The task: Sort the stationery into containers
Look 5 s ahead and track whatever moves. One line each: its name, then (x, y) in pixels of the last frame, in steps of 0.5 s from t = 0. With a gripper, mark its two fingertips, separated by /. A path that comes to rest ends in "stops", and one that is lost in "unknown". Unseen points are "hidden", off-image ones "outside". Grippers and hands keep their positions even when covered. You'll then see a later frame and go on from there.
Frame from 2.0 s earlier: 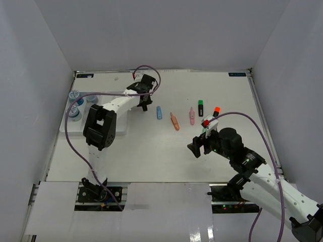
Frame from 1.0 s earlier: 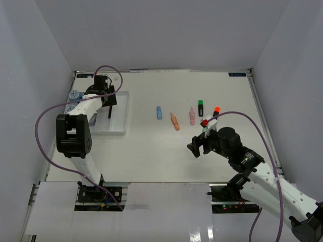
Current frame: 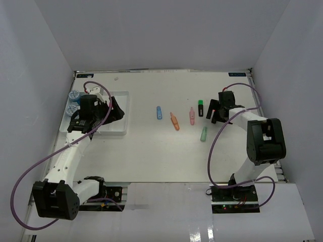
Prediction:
black highlighter with orange cap: (216, 115) (202, 116) (186, 118) (173, 120) (171, 123) (156, 118) (127, 113) (105, 113) (102, 115) stops
robot's left gripper: (109, 117)/(123, 113) (112, 122)/(126, 118) (128, 121)/(141, 117) (154, 113)/(166, 109) (166, 117)/(171, 116) (163, 115)/(166, 115) (115, 103)/(118, 102) (99, 110)/(106, 109) (100, 106)/(115, 101) (105, 115)/(119, 110) (109, 116)/(122, 111)
robot's right gripper: (210, 117)/(224, 121) (215, 118)/(220, 119) (198, 116)/(202, 116) (171, 125)/(175, 123) (166, 125)/(170, 124) (162, 129)/(174, 124) (172, 132)/(185, 126) (179, 134)/(193, 128) (194, 113)/(209, 112) (196, 107)/(209, 107) (199, 109)/(205, 109)

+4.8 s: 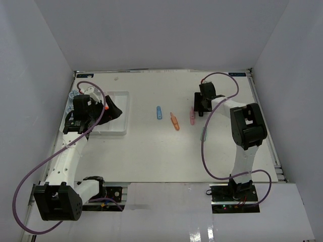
black highlighter with green cap: (201, 108) (202, 109) (190, 114) (174, 116) hidden hidden (150, 116) (110, 112) (106, 113) stops
robot's left gripper: (107, 117)/(121, 111) (110, 116)/(123, 112) (130, 114)/(143, 111) (154, 112)/(167, 109) (162, 115)/(170, 112) (165, 114)/(168, 113) (147, 106)/(150, 105) (105, 106)/(107, 105) (100, 106)/(111, 105) (131, 102)/(146, 99) (152, 112)/(165, 110)
robot's right gripper: (197, 109)/(207, 109) (201, 111)/(206, 111) (189, 112)/(194, 111) (167, 121)/(171, 119) (165, 122)/(169, 120) (164, 123)/(170, 120) (167, 129)/(180, 123) (179, 140)/(192, 134) (182, 140)/(195, 133) (183, 140)/(196, 134) (186, 141)/(199, 135)

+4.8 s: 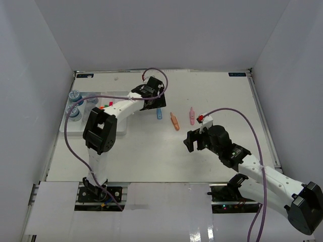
translucent blue pen: (159, 112) (159, 112) (158, 113) (137, 108) (119, 108) (122, 110) (124, 112) (124, 112) hidden (124, 112) (124, 112)
translucent green pen: hidden hidden hidden hidden hidden hidden hidden hidden (180, 130) (173, 129) (169, 127)
robot's left gripper: (147, 108)/(162, 106) (154, 113)/(164, 111) (156, 113)/(160, 112) (143, 107)/(147, 107) (114, 106)/(121, 105) (110, 104)/(125, 101) (115, 116)/(129, 112) (126, 121)/(138, 117) (151, 126)/(163, 121) (163, 125)/(175, 121) (170, 125)/(173, 123)
robot's right gripper: (184, 141)/(198, 134) (186, 142)/(200, 135) (186, 142)/(200, 136) (186, 142)/(199, 137) (186, 144)/(200, 139) (193, 140)/(209, 140) (197, 136)/(209, 137) (199, 137)/(204, 137) (178, 134)/(182, 133) (170, 131)/(174, 130) (167, 129)/(173, 127)

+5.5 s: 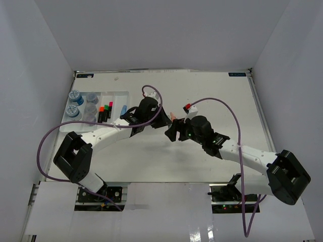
translucent green pen: (169, 126) (142, 121) (120, 118) (117, 119) (116, 119) (116, 119) (116, 119) (116, 119) (116, 119) hidden hidden
translucent pink pen: hidden hidden (192, 116) (192, 116) (192, 116) hidden hidden hidden (181, 110) (178, 115) (176, 117)
robot's left gripper: (169, 122)/(171, 122) (131, 111)/(133, 111) (115, 115)/(122, 114) (109, 108)/(125, 105) (114, 107)/(129, 104) (116, 107)/(130, 104) (117, 108)/(131, 105) (124, 109)/(137, 105) (147, 113)/(158, 110) (165, 112)/(175, 107) (173, 109)/(176, 107)
robot's right gripper: (165, 132)/(177, 129) (180, 135)/(194, 132) (187, 136)/(202, 133) (189, 124)/(203, 123) (188, 122)/(200, 121) (190, 122)/(198, 121) (192, 122)/(196, 121) (194, 125)/(198, 125) (184, 120)/(188, 119) (179, 123)/(182, 121) (179, 127)/(182, 125)

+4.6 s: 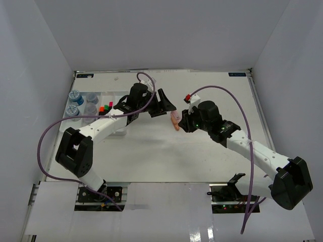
robot's left gripper: (167, 112)/(176, 108) (173, 109)/(176, 108) (173, 109)/(174, 108) (173, 109)/(174, 109) (175, 110)/(179, 109) (176, 116)/(180, 114) (178, 118)/(181, 117) (176, 121)/(179, 120) (173, 113)/(177, 111) (159, 122)/(168, 113) (166, 113)/(173, 104)
robot's right gripper: (179, 124)/(182, 122) (179, 127)/(182, 125) (179, 127)/(182, 125) (179, 128)/(182, 126) (179, 129)/(182, 127) (179, 129)/(182, 127) (179, 130)/(182, 128) (178, 128)/(181, 126) (179, 130)/(182, 128) (178, 125)/(181, 124) (176, 122)/(179, 120)

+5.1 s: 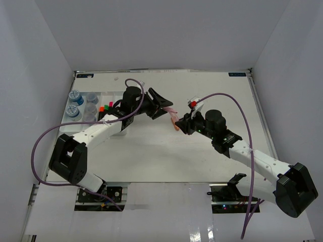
robot's left gripper: (167, 111)/(172, 103) (167, 104)/(170, 101) (167, 106)/(170, 103) (168, 103)/(170, 102) (169, 105)/(171, 104) (164, 102)/(170, 101) (164, 110)/(168, 109) (165, 108)/(169, 107) (166, 109)/(169, 108) (166, 114)/(168, 113) (168, 114)/(170, 114)

